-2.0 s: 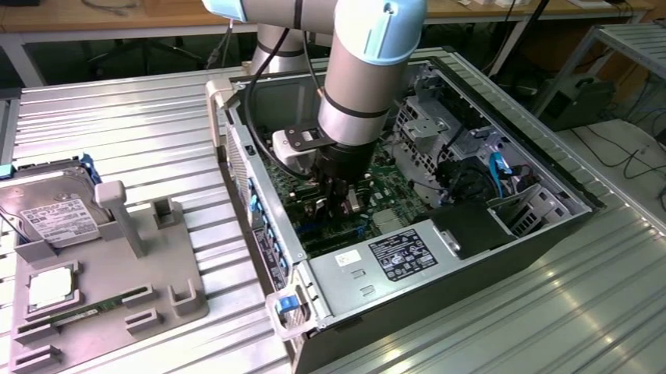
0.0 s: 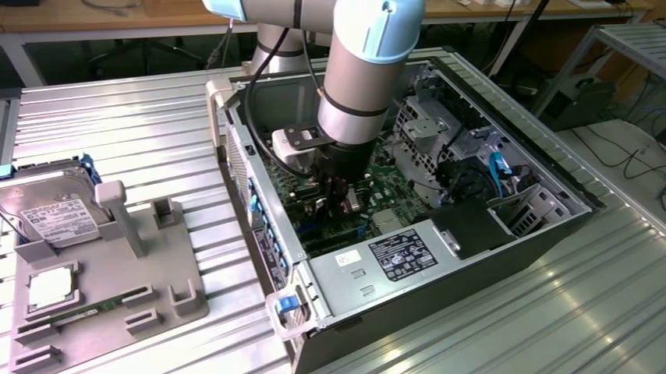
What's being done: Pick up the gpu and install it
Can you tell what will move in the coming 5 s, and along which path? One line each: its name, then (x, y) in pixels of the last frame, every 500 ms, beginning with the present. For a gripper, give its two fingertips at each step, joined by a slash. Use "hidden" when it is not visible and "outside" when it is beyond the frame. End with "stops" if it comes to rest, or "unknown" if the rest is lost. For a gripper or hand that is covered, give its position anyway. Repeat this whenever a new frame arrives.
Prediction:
gripper: (322, 209)/(327, 218) (322, 210)/(327, 219) (322, 210)/(327, 219) (322, 209)/(326, 219) (324, 199)/(330, 212) (327, 188)/(333, 202) (328, 182)/(335, 196) (328, 183)/(335, 196) (331, 189)/(332, 189) stops

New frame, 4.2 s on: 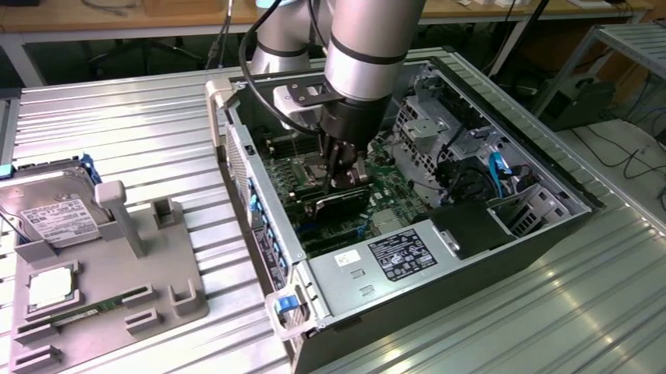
gripper: (332, 189)/(332, 189) (332, 189)/(332, 189) (332, 189)/(332, 189) (329, 190)/(329, 190) (326, 191)/(326, 191) (321, 192)/(321, 193) (317, 194)/(317, 195) (314, 196)/(314, 196) (308, 196)/(308, 197) stops

